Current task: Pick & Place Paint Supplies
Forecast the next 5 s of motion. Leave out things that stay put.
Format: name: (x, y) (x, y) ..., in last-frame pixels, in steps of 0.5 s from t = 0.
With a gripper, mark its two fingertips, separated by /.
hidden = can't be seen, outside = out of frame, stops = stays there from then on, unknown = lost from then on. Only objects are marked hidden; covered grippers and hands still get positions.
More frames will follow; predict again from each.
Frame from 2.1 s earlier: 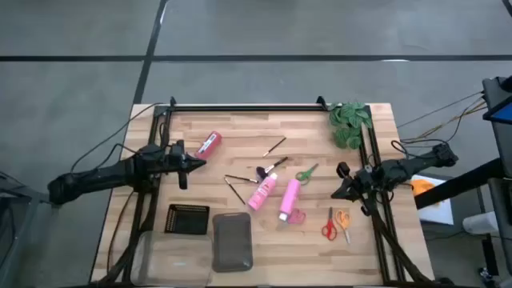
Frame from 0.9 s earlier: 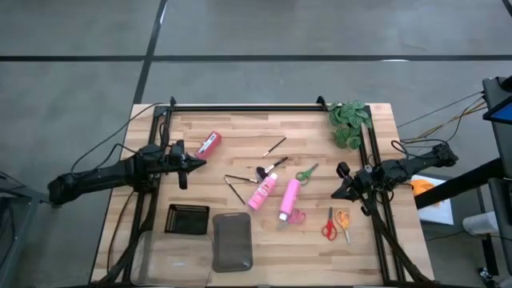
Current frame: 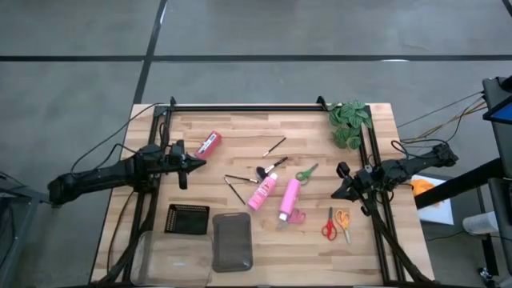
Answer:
robot's left gripper: (206, 163)/(206, 163) (206, 163)/(206, 163) (206, 163)/(206, 163) (206, 157)/(206, 157) (196, 156)/(196, 156) (195, 151)/(196, 151) (198, 155)/(198, 155) (190, 157)/(196, 160) (189, 161)/(200, 166) (194, 152)/(204, 159) (197, 146)/(207, 153)
robot's right gripper: (332, 197)/(332, 197) (332, 197)/(331, 197) (328, 188)/(328, 188) stops

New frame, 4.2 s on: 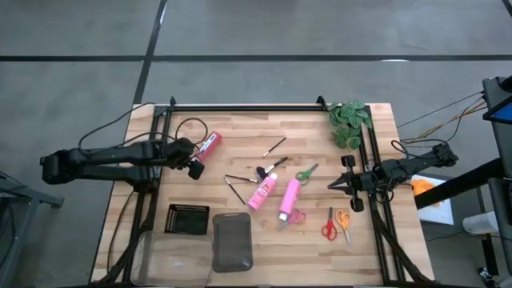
red paint bottle: (207, 147) (207, 147) (208, 147) (209, 147) (211, 147) (211, 145) (210, 152) (209, 178) (215, 199) (225, 213) (235, 228)
robot's left gripper: (192, 159)/(202, 166) (193, 149)/(204, 156) (199, 148)/(208, 155) (200, 151)/(210, 157) (202, 154)/(209, 158) (202, 151)/(209, 154) (201, 155)/(208, 155) (201, 190)/(209, 190) (213, 216)/(223, 215) (231, 245)/(241, 244) (234, 244)/(244, 243)

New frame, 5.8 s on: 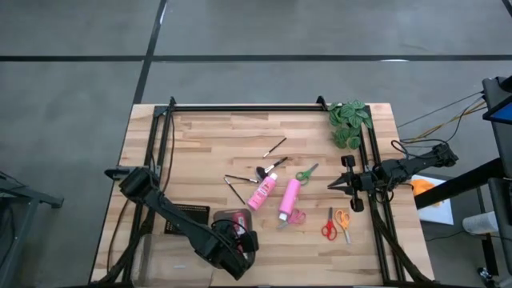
light pink paint bottle: (262, 192) (262, 192) (262, 192) (262, 192) (262, 192) (263, 193) (263, 194) (263, 194) (255, 187) (233, 197) (225, 215)
robot's left gripper: (233, 245)/(248, 242) (230, 243)/(246, 240) (234, 193)/(250, 197) (250, 161)/(264, 170) (259, 177)/(271, 188) (260, 185)/(272, 195) (256, 189)/(268, 198) (260, 191)/(266, 196) (255, 186)/(262, 190) (226, 191)/(236, 190) (223, 236)/(232, 232)

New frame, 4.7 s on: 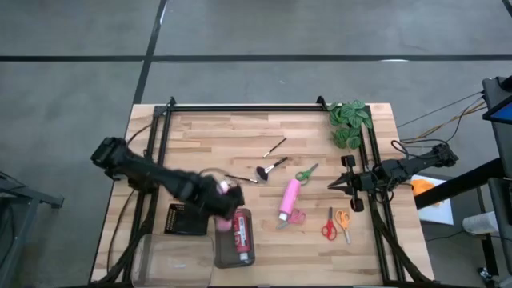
light pink paint bottle: (223, 207) (227, 220) (230, 233) (230, 233) (229, 234) (227, 236) stops
robot's left gripper: (220, 211)/(230, 208) (226, 240)/(235, 236) (228, 237)/(237, 234) (227, 237)/(238, 233) (226, 239)/(241, 233) (233, 230)/(247, 225) (259, 196)/(273, 196) (279, 192)/(292, 196) (292, 190)/(304, 198) (289, 192)/(301, 199) (267, 192)/(281, 197)

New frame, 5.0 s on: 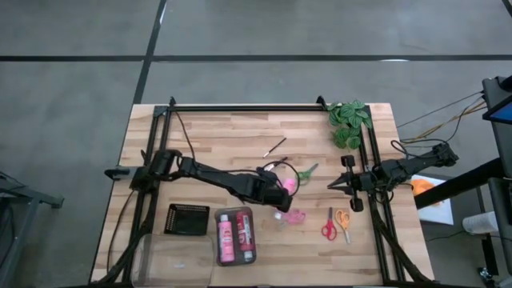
bright pink paint bottle: (284, 198) (294, 202) (293, 201) (291, 200) (287, 196) (282, 186) (282, 187) (282, 189) (280, 191) (280, 191) (281, 184)
robot's left gripper: (267, 192)/(281, 197) (273, 187)/(286, 192) (297, 195)/(309, 200) (298, 204)/(309, 209) (274, 201)/(288, 205) (276, 191)/(289, 195) (293, 173)/(297, 188) (284, 184)/(279, 198) (280, 182)/(275, 196) stops

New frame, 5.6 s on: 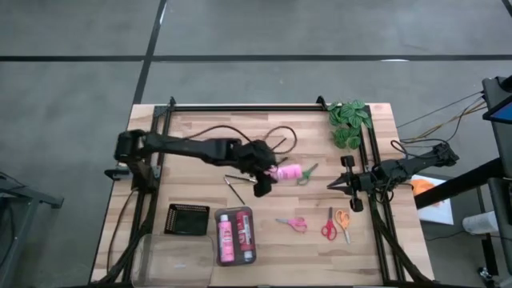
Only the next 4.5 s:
bright pink paint bottle: (282, 173) (257, 201) (234, 227) stops
robot's left gripper: (274, 172)/(276, 182) (237, 193)/(246, 198) (229, 233)/(238, 231) (228, 235)/(238, 232) (228, 232)/(239, 229) (228, 234)/(244, 228) (228, 219)/(245, 218) (212, 194)/(229, 188) (212, 180)/(227, 176) (213, 181)/(226, 172)

